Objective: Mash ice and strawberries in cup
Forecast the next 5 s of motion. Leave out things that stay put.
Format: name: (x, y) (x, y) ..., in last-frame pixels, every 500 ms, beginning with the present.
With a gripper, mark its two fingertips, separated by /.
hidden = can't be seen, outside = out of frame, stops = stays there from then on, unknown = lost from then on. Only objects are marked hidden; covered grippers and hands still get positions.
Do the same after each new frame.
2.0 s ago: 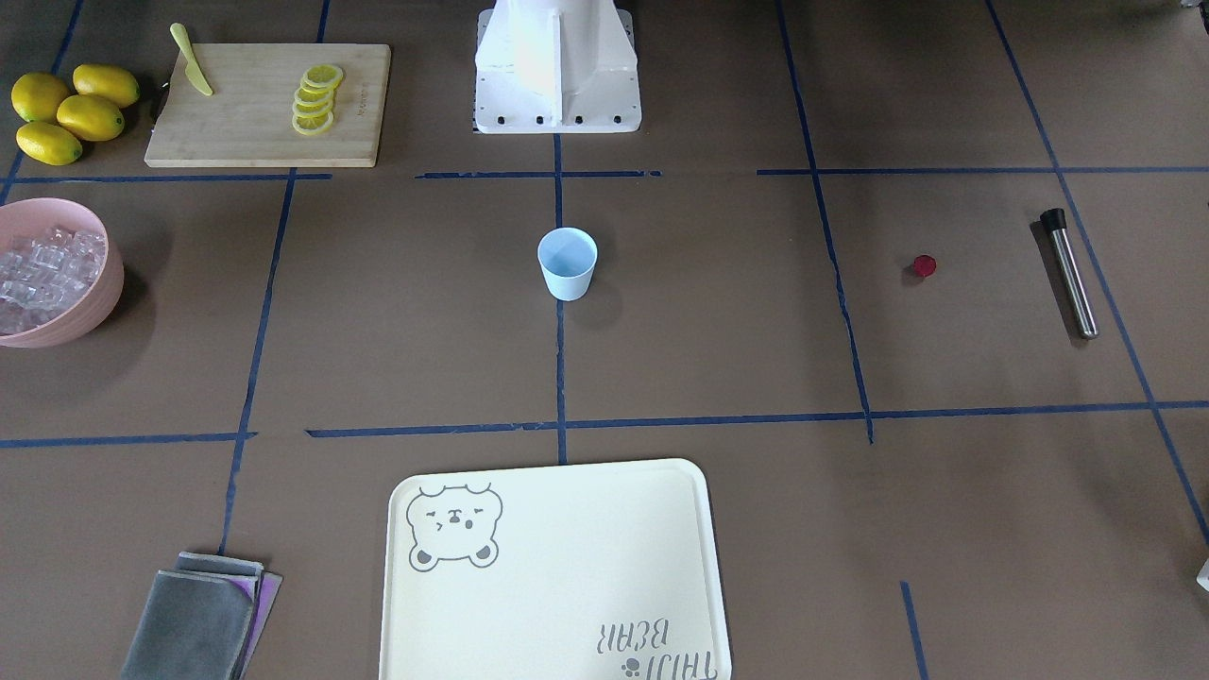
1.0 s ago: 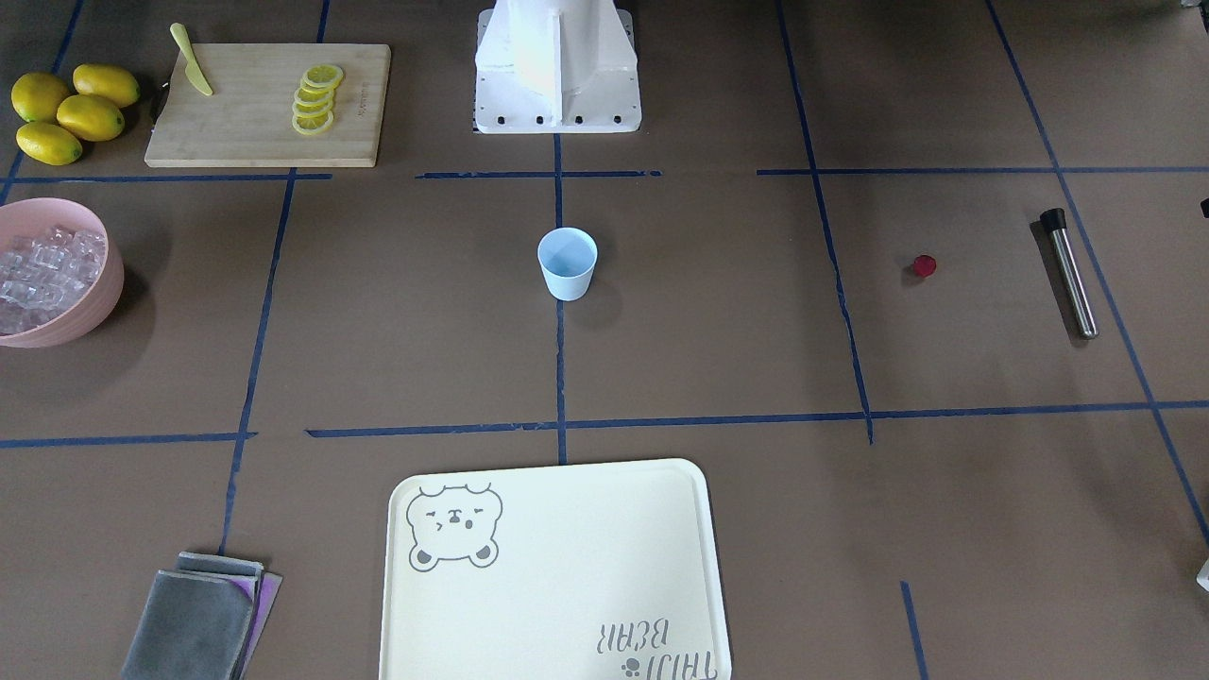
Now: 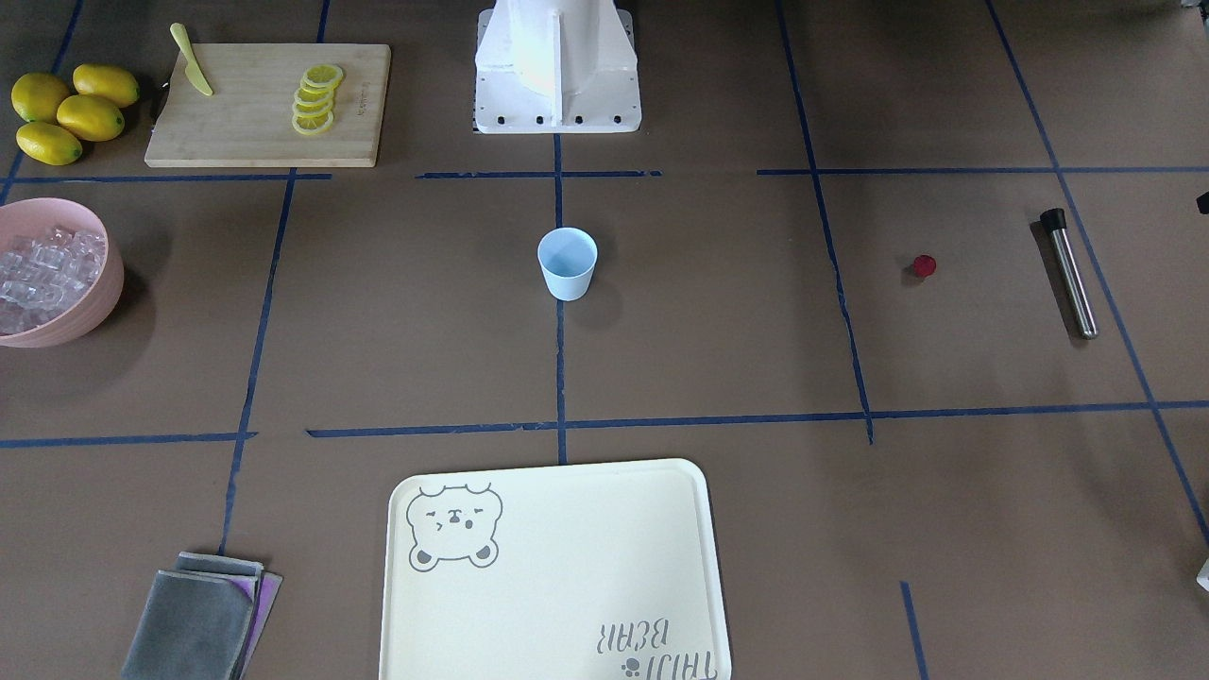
clear ice cube: (43, 289) (43, 289) (43, 289) (43, 289) (43, 289) (43, 289) (42, 290) (38, 292) (34, 294) (205, 266) (399, 234)
robot's right gripper: outside outside (26, 264)/outside (64, 272)/outside (56, 281)/outside (49, 286)/outside (41, 289)/(1, 287) (35, 291)/(14, 291) (50, 293)/(28, 295) (182, 266)/(160, 272) (409, 220)/(390, 228)

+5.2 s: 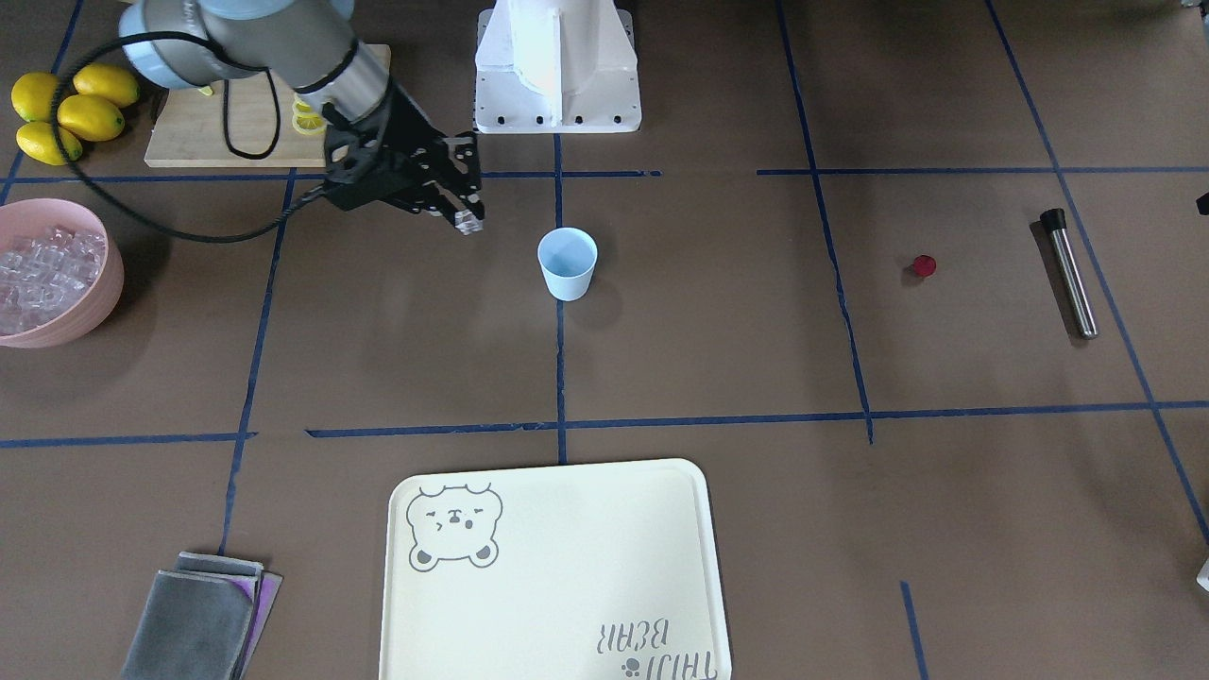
clear ice cube: (468, 223) (553, 230) hidden hidden hidden hidden hidden hidden hidden hidden hidden
robot's right gripper: (478, 214)/(459, 221) (571, 222)/(554, 227) (579, 229)/(559, 234) (578, 226)/(525, 238) (371, 231)/(314, 236) (147, 228)/(90, 220) (79, 237)/(25, 219) (70, 247)/(17, 227) (75, 261)/(23, 241) (74, 266)/(31, 249) (66, 263)/(47, 256)

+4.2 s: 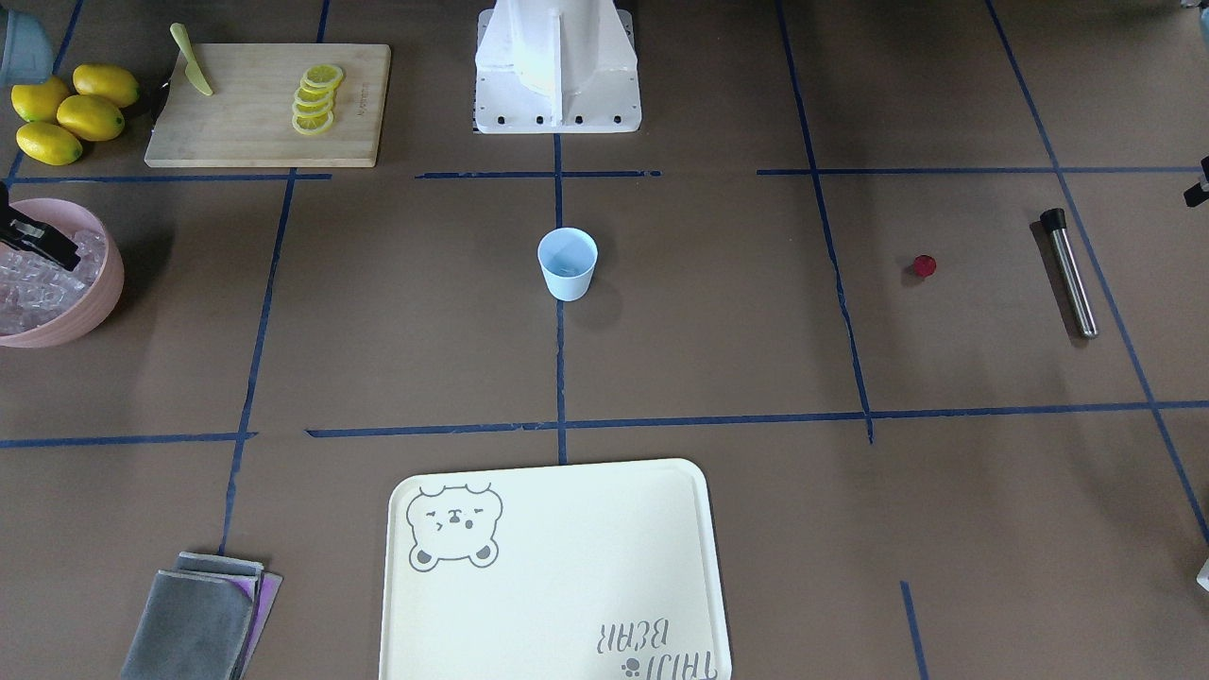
clear ice cube: (77, 259) (84, 250) (91, 241) (143, 233) (374, 225) hidden hidden hidden hidden hidden hidden
robot's right gripper: (75, 263)/(26, 244) (69, 265)/(40, 254) (65, 260)/(47, 254) (134, 242)/(117, 239) (390, 216)/(373, 214) (557, 224)/(540, 222) (579, 235)/(561, 233) (585, 240)/(529, 231) (385, 247)/(327, 233) (141, 241)/(77, 233) (27, 248)/outside

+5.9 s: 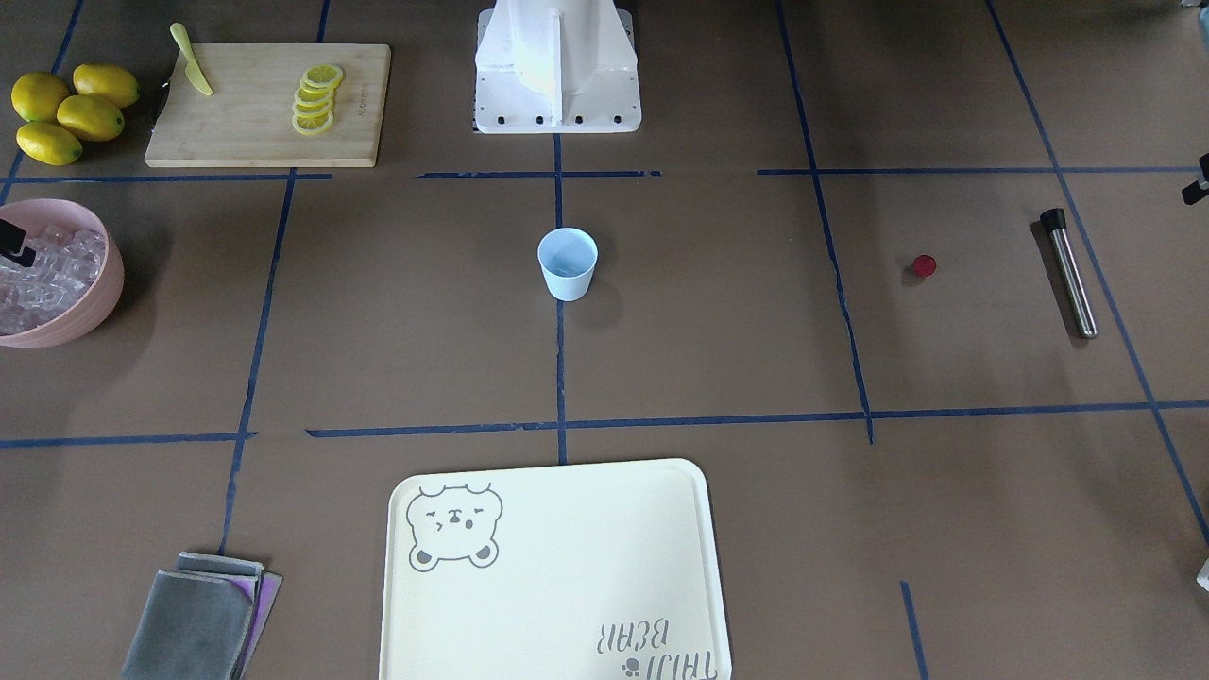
clear ice cube: (21, 261) (21, 261) (21, 261) (21, 261) (21, 261) (69, 262) (162, 265) (255, 268) (434, 246) (557, 236) (563, 252)
robot's right gripper: (32, 259)/outside (36, 261)/outside (34, 263)/outside (30, 264)/outside (27, 264)/outside (24, 262)/(5, 262) (49, 274)/(29, 274) (258, 278)/(240, 274) (500, 238)/(483, 233) (575, 232)/(558, 228) (583, 237)/(554, 230)

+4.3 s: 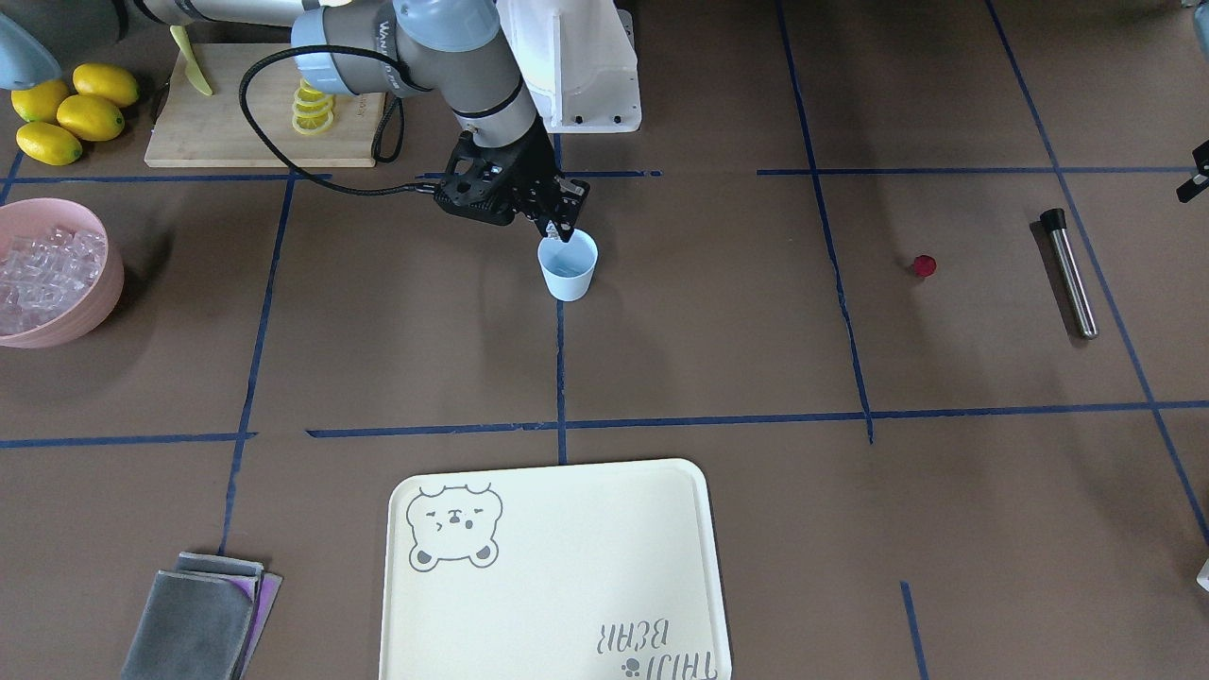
clear ice cube: (555, 230) (561, 246) (567, 263) stops
red strawberry: (924, 266) (924, 266) (924, 266) (924, 266) (924, 266) (924, 266) (924, 266) (924, 266) (925, 266) (886, 260) (761, 241)
robot's left gripper: outside/(1182, 198) outside/(1174, 199) (1171, 237)/(1110, 218) (1044, 268)/(984, 259) (973, 273)/(914, 269) (960, 263)/(903, 261) (950, 263)/(894, 260) (948, 267)/(897, 264) (944, 273)/(907, 272) (921, 269)/(901, 268) (791, 256)/(773, 254)
robot's right gripper: (566, 234)/(549, 230) (578, 234)/(560, 230) (581, 244)/(526, 230) (411, 264)/(351, 249) (316, 268)/(253, 256) (309, 272)/(245, 262) (308, 272)/(244, 262) (309, 271)/(244, 262) (309, 270)/(244, 260) (301, 269)/(237, 259) (179, 272)/(110, 265)

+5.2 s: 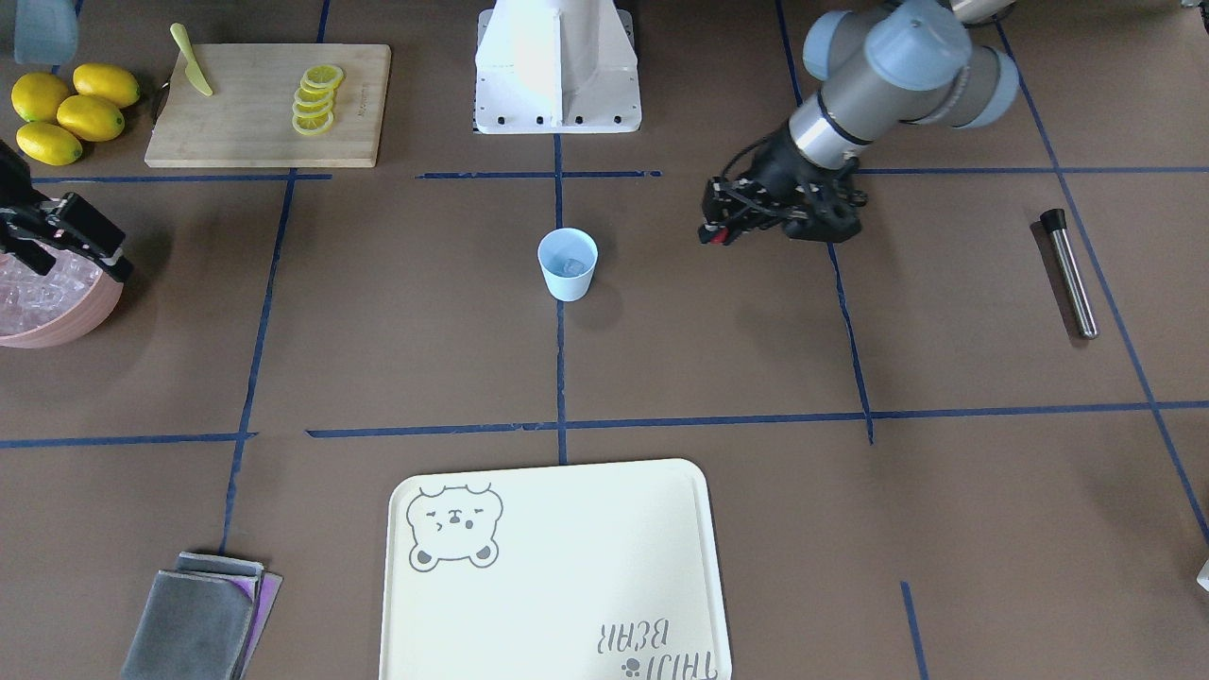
red strawberry: (716, 234) (603, 226) (579, 235) (572, 246) (568, 257) (563, 268) stops
robot's left gripper: (718, 242)/(699, 240) (598, 231)/(578, 232) (585, 245)/(564, 245) (588, 255)/(563, 257) (619, 251)/(565, 253) (774, 262)/(721, 260) (1004, 275)/(945, 268) (1125, 282)/(1070, 277) (1134, 298)/(1080, 298) (1121, 318)/(1072, 322) (1097, 318)/(1048, 322)
robot's right gripper: (128, 275)/(56, 269) (61, 275)/outside (59, 273)/outside (59, 272)/outside (57, 272)/outside (45, 272)/outside outside outside stops

